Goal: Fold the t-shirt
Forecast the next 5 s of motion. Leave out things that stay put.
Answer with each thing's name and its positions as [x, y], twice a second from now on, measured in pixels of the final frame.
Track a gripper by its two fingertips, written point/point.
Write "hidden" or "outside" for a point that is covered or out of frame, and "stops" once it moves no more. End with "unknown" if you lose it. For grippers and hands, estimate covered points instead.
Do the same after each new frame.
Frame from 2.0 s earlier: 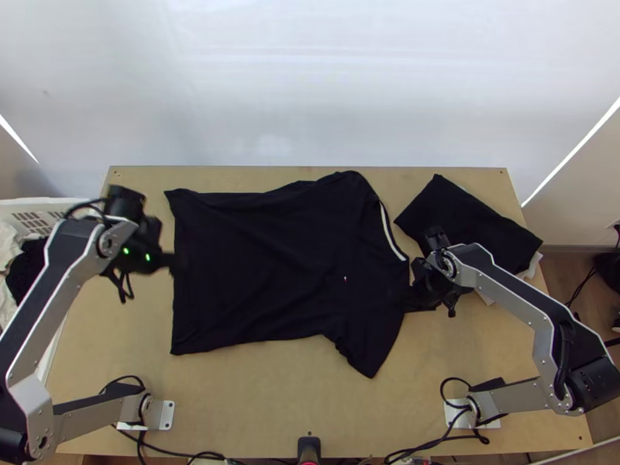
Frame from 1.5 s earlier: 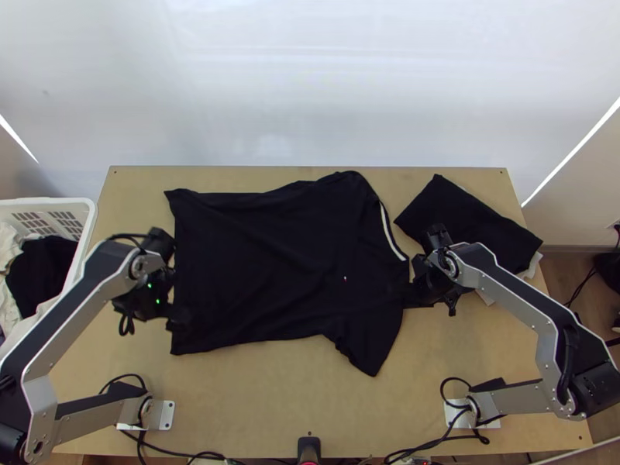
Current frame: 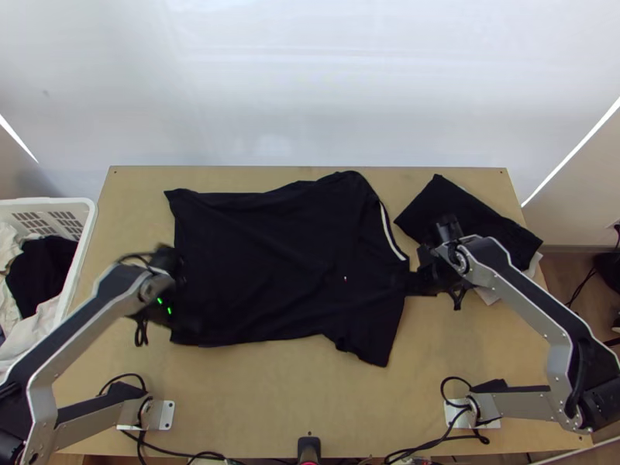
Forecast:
black t-shirt: [288, 265] [276, 225] [280, 257] [284, 289] [286, 302] [290, 314] [279, 291] [275, 282] [272, 273] [270, 275] [269, 282]
robot's left gripper: [178, 327]/[178, 327] [148, 202]/[148, 202] [34, 138]/[34, 138] outside [63, 209]/[63, 209] [139, 223]/[139, 223] [156, 192]/[156, 192] [165, 191]/[165, 191] [161, 185]/[161, 185] [159, 199]/[159, 199] [152, 222]/[152, 222]
robot's right gripper: [402, 294]/[402, 294] [409, 204]/[410, 204] [503, 154]/[504, 154] [610, 249]/[611, 249] [501, 222]/[501, 222] [410, 228]/[410, 228] [388, 202]/[388, 202] [377, 192]/[377, 192] [378, 183]/[379, 183] [380, 200]/[380, 200] [384, 221]/[385, 221]

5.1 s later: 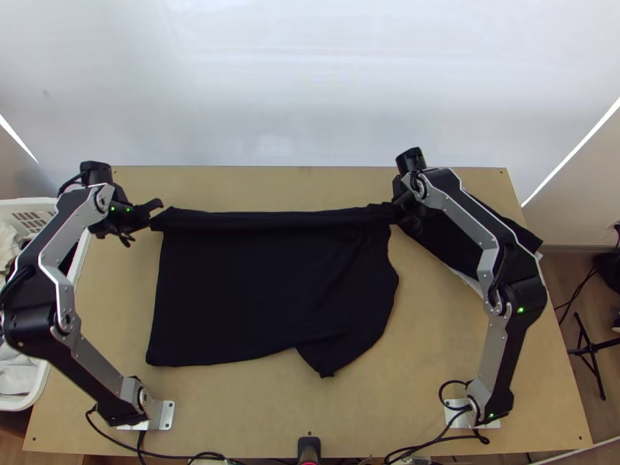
robot's left gripper: [152, 225]/[152, 225] [156, 247]/[156, 247] [136, 249]/[162, 237] [131, 249]/[160, 238] [127, 249]/[158, 239] [124, 252]/[155, 240] [125, 251]/[157, 238] [124, 253]/[157, 242] [124, 321]/[160, 323] [126, 358]/[149, 366] [139, 355]/[154, 362]
robot's right gripper: [385, 223]/[386, 223] [389, 242]/[389, 242] [386, 255]/[397, 254] [393, 308]/[406, 306] [363, 342]/[375, 339] [354, 346]/[366, 344] [349, 357]/[361, 355] [351, 352]/[352, 352] [356, 343]/[356, 343] [355, 338]/[355, 338] [355, 336]/[355, 335]

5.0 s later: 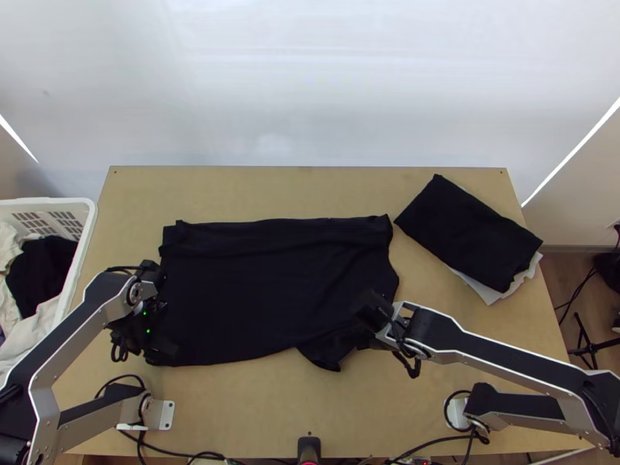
black t-shirt: [268, 289] [270, 286] [272, 280] [274, 272] [276, 264] [276, 260] stops
robot's left gripper: [139, 355]/[154, 362] [154, 350]/[154, 350] [146, 327]/[146, 327] [151, 286]/[151, 286] [155, 252]/[155, 252] [159, 239]/[159, 239] [163, 237]/[163, 237] [154, 235]/[177, 235] [141, 232]/[173, 228] [151, 246]/[173, 236] [152, 259]/[169, 247]
robot's right gripper: [355, 336]/[355, 335] [360, 324]/[360, 324] [372, 319]/[372, 319] [377, 294]/[377, 294] [381, 268]/[381, 268] [374, 247]/[374, 247] [368, 234]/[368, 234] [364, 225]/[371, 226] [350, 211]/[382, 216] [335, 207]/[370, 210] [326, 213]/[361, 215]

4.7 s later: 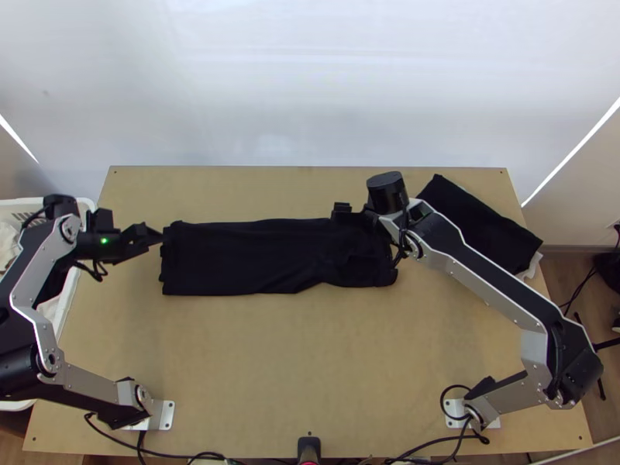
black t-shirt: [276, 256] [276, 256] [276, 256] [276, 256] [275, 256] [272, 255] [269, 252] [265, 249] [269, 250] [278, 253] [283, 255]
robot's left gripper: [151, 250]/[170, 239] [157, 260]/[174, 249] [168, 260]/[186, 251] [159, 254]/[177, 245] [177, 258]/[191, 252] [157, 253]/[158, 252] [139, 235]/[140, 235] [226, 222]/[226, 222] [278, 226]/[279, 226] [314, 237]/[333, 239] [308, 202]/[335, 201]
robot's right gripper: [332, 209]/[366, 211] [324, 214]/[358, 216] [324, 217]/[358, 219] [324, 217]/[358, 219] [325, 215]/[359, 217] [330, 212]/[363, 215] [334, 211]/[367, 214] [348, 206]/[380, 211] [374, 201]/[405, 210] [388, 196]/[419, 207] [365, 218]/[396, 229]

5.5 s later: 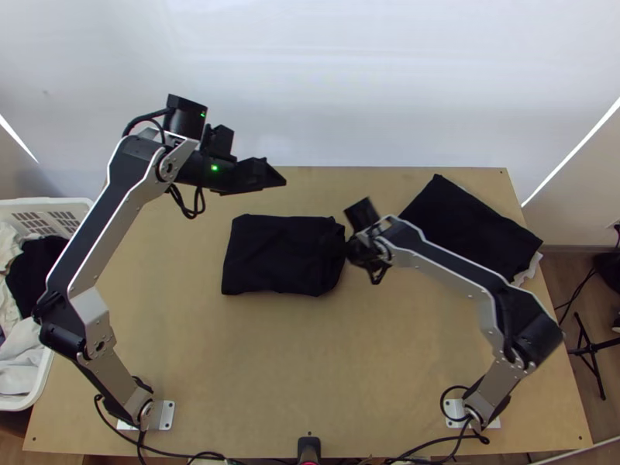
black t-shirt: [283, 255] [283, 255] [283, 254] [318, 235] [398, 198] [437, 173] [453, 174] [463, 194] [470, 216] [472, 223] [472, 224]
robot's left gripper: [265, 191]/[291, 186] [247, 184]/[273, 177] [240, 180]/[266, 173] [231, 180]/[256, 172] [234, 181]/[259, 172] [233, 181]/[258, 173] [231, 178]/[257, 170] [232, 173]/[257, 165] [229, 171]/[253, 162] [226, 170]/[250, 162] [219, 164]/[244, 156]
robot's right gripper: [320, 253]/[350, 263] [313, 254]/[342, 264] [298, 249]/[325, 257] [327, 229]/[330, 230] [409, 176]/[411, 179] [443, 146]/[445, 149] [460, 139]/[462, 142] [477, 191]/[480, 194] [500, 224]/[502, 227] [516, 217]/[539, 245] [539, 184]/[568, 212]

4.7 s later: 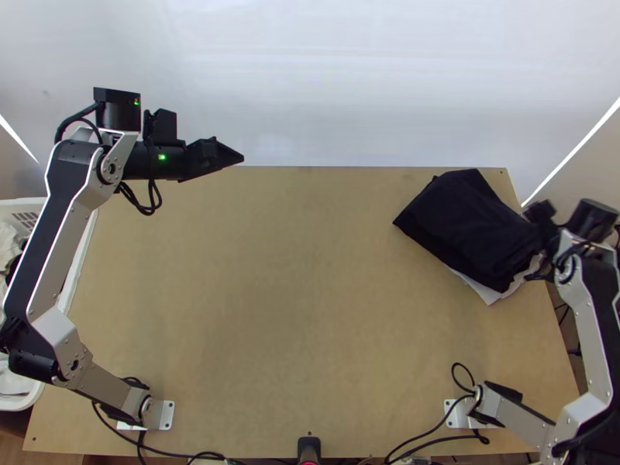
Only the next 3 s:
robot's left gripper: [226, 170]/[250, 162] [195, 144]/[226, 139] [54, 134]/[105, 128] outside/[28, 219] [45, 261]/[98, 255] [117, 271]/[156, 271] [127, 280]/[164, 279]
robot's right gripper: [537, 209]/[560, 241] [511, 161]/[551, 177] [537, 132]/[599, 138] [567, 212]/outside [494, 262]/[546, 258] [446, 275]/[489, 269] [438, 282]/[479, 276]

